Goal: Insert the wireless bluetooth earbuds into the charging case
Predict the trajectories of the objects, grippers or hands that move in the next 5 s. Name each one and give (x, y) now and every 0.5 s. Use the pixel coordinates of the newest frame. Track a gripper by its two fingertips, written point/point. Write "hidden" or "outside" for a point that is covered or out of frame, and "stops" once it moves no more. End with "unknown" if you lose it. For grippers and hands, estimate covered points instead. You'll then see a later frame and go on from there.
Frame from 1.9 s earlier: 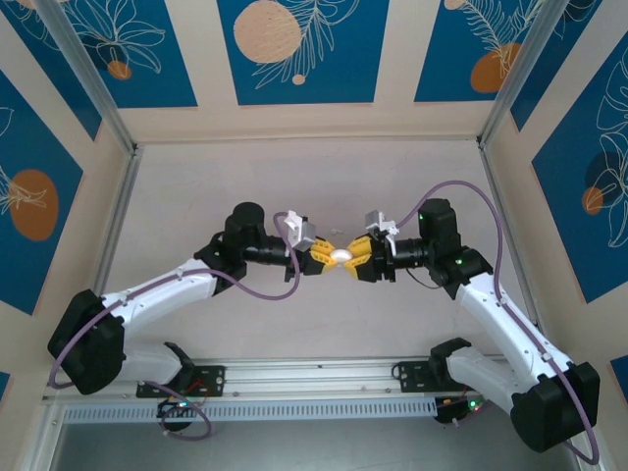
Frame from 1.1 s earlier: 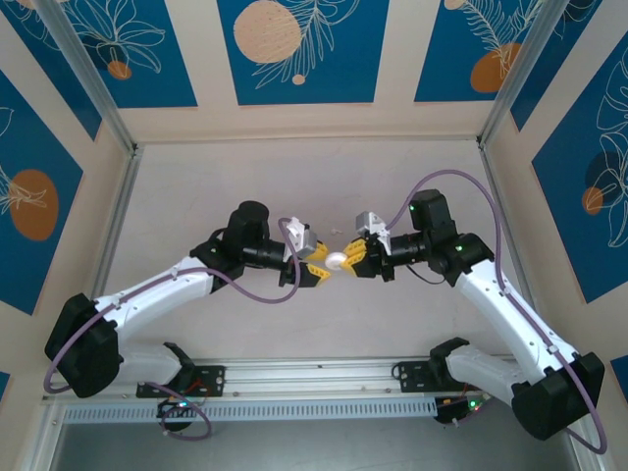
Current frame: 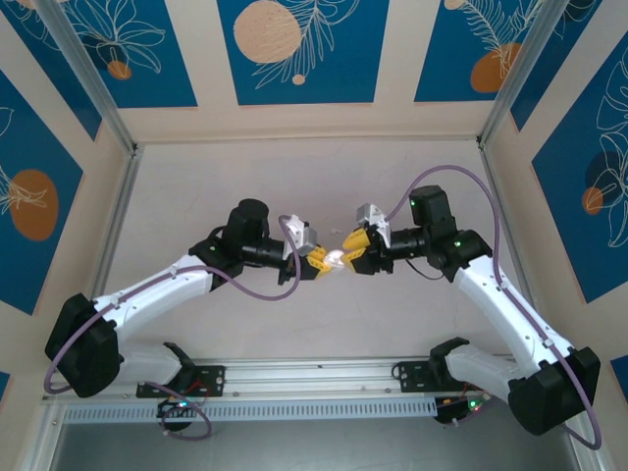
white charging case: (334, 259) (332, 256) (294, 234) (263, 224) (240, 219) (234, 219) (230, 220) (229, 222) (228, 224) stops
robot's left gripper: (330, 263)/(329, 268) (326, 259)/(326, 264) (291, 238)/(294, 242) (250, 224)/(255, 225) (239, 226)/(244, 227) (234, 226)/(239, 226) (231, 227)/(235, 227) (228, 229)/(233, 230) stops
robot's right gripper: (343, 259)/(344, 246) (350, 242)/(354, 230) (347, 234)/(356, 226) (314, 245)/(327, 250) (290, 259)/(305, 267) (282, 254)/(296, 261) (278, 244)/(291, 250) (278, 233)/(292, 235) (264, 234)/(277, 233) (264, 242)/(277, 241) (277, 250)/(289, 247)

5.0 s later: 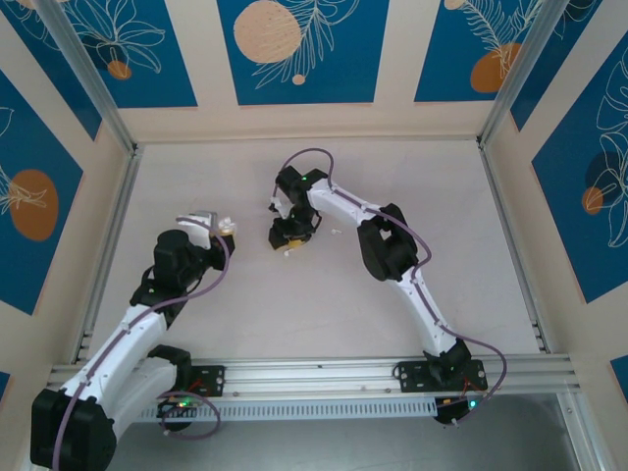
white charging case: (227, 227) (225, 229) (221, 231) (221, 231) (221, 231) (221, 231) (221, 231) (229, 235) (267, 248) (299, 255) (310, 253)
white earbud: (286, 252) (289, 254) (289, 253) (289, 253) (290, 254) (290, 254) (291, 253) (294, 251) (309, 242) (320, 236) (315, 243)
robot's left gripper: (226, 233)/(231, 234) (224, 234)/(229, 235) (221, 237)/(226, 238) (220, 237)/(225, 238) (220, 237)/(225, 238) (220, 237)/(225, 238) (220, 237)/(225, 238) (221, 239)/(226, 240) (254, 246)/(257, 248) (297, 259)/(299, 263) (308, 257)/(309, 262)
robot's right gripper: (276, 250)/(289, 247) (282, 254)/(295, 251) (281, 247)/(294, 242) (281, 255)/(293, 247) (282, 254)/(291, 248) (285, 254)/(293, 249) (286, 253)/(294, 248) (287, 253)/(293, 249) (305, 236)/(311, 234) (318, 226)/(322, 224) (314, 240)/(317, 236)

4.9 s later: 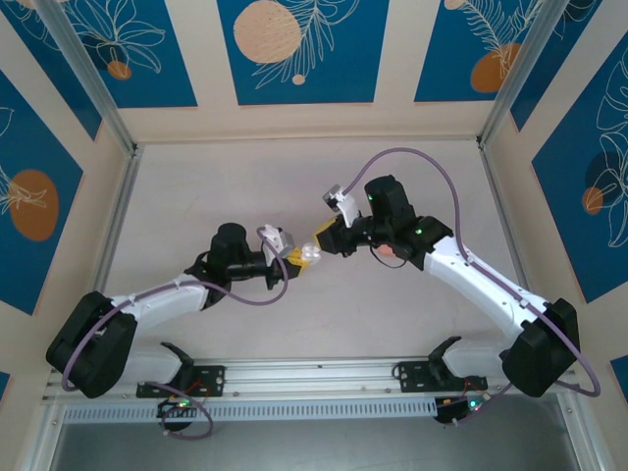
white charging case: (310, 254) (311, 249) (310, 246) (310, 243) (311, 238) (311, 235) (311, 234) (310, 233) (310, 233) (309, 235) (305, 239)
robot's left gripper: (307, 258)/(308, 262) (311, 254)/(312, 258) (311, 252)/(313, 256) (311, 249)/(313, 253) (314, 243)/(316, 247) (315, 240)/(316, 244) (315, 239)/(316, 243) (314, 238)/(316, 242) (313, 239)/(315, 243) (309, 240)/(311, 245) (306, 245)/(308, 250)
robot's right gripper: (314, 237)/(318, 233) (313, 244)/(316, 240) (310, 245)/(313, 240) (309, 245)/(313, 241) (312, 230)/(315, 225) (311, 229)/(314, 224) (312, 227)/(316, 223) (311, 228)/(315, 224) (309, 236)/(316, 227) (312, 232)/(320, 221) (318, 223)/(325, 216)

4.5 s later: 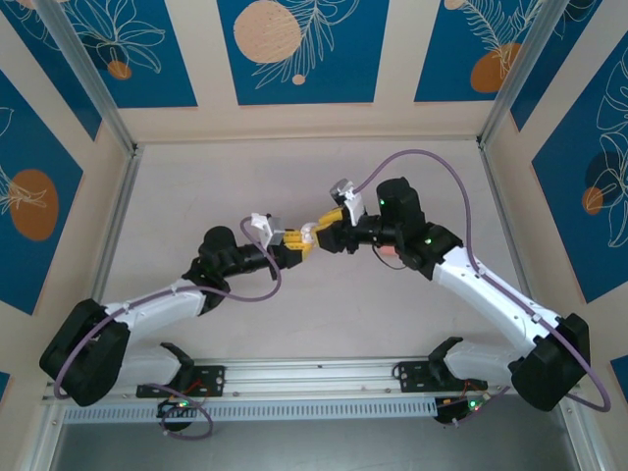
white charging case: (309, 235) (305, 239) (301, 244) (298, 247) (295, 248) (294, 249) stops
white earbud: (308, 235) (304, 240) (300, 245) (297, 248) (294, 249) (293, 250) stops
robot's left gripper: (309, 240)/(311, 245) (306, 245)/(308, 250) (299, 251)/(302, 255) (294, 254)/(297, 258) (292, 254)/(295, 258) (291, 255)/(294, 258) stops
robot's right gripper: (312, 232)/(320, 222) (318, 223)/(325, 216) (324, 215)/(331, 212) (335, 209)/(343, 206) (333, 214)/(343, 210) (333, 223)/(342, 219) (334, 231)/(344, 227) (333, 234)/(342, 232) (326, 236)/(335, 234) (326, 215)/(337, 213) (324, 211)/(335, 209)

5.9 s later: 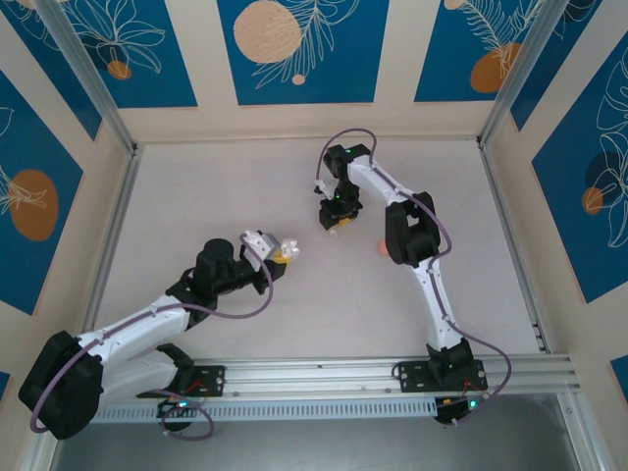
white charging case: (289, 248) (287, 249) (286, 250) (286, 253) (291, 259) (301, 256) (306, 251) (306, 248) (305, 246) (304, 245) (305, 252)
white earbud: (289, 249) (286, 250) (286, 251) (285, 253) (290, 259) (300, 256) (305, 252) (305, 249) (304, 247) (303, 245) (304, 253)
white earbud: (333, 232) (334, 233) (337, 232) (335, 236) (333, 239) (324, 241) (315, 245) (313, 244) (310, 244) (308, 244) hidden
robot's left gripper: (286, 255)/(289, 259) (285, 256)/(288, 259) (284, 256)/(287, 260) (283, 259)/(286, 262) (290, 264)/(292, 267) (299, 262)/(301, 264) (305, 257)/(307, 260) stops
robot's right gripper: (328, 230)/(338, 226) (329, 232)/(338, 228) (331, 232)/(338, 228) (330, 235)/(335, 233) (330, 235)/(334, 233) (323, 236)/(327, 234) (313, 240)/(317, 239) (312, 240)/(316, 239) (311, 240)/(316, 239) (310, 239)/(315, 237) (329, 239)/(333, 238)

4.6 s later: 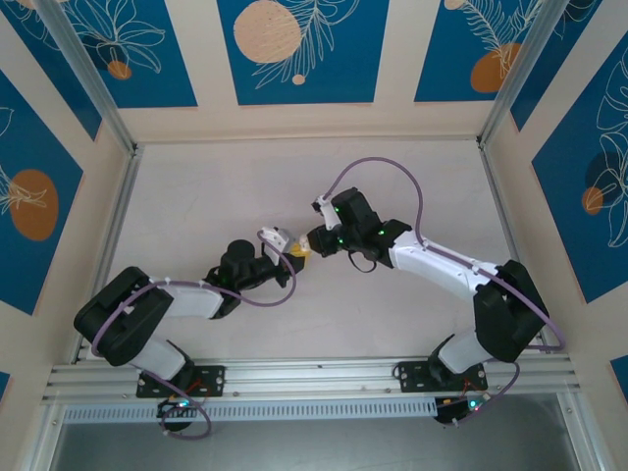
white charging case: (304, 244) (305, 254) (304, 262) (301, 264) (299, 263) (297, 262) (296, 262) stops
white earbud: (303, 245) (304, 255) (303, 263) (300, 265) (298, 264) (296, 263) (295, 263) stops
white earbud: (308, 243) hidden hidden (360, 286) (358, 288) (356, 290) (354, 291) (353, 291) (352, 291) (351, 290) (346, 288)
robot's left gripper: (306, 250)/(309, 253) (305, 258)/(307, 262) (299, 267)/(301, 271) (297, 270)/(299, 274) (295, 270)/(297, 275) (294, 269)/(296, 274) (291, 267)/(293, 272) stops
robot's right gripper: (311, 238)/(315, 236) (334, 245)/(338, 244) (347, 271)/(351, 270) (352, 285)/(362, 282) (357, 270)/(368, 271) (355, 287)/(367, 291) (350, 284)/(361, 287) (342, 279)/(352, 281) (349, 283)/(360, 285) (347, 288)/(358, 290) (339, 282)/(349, 284)

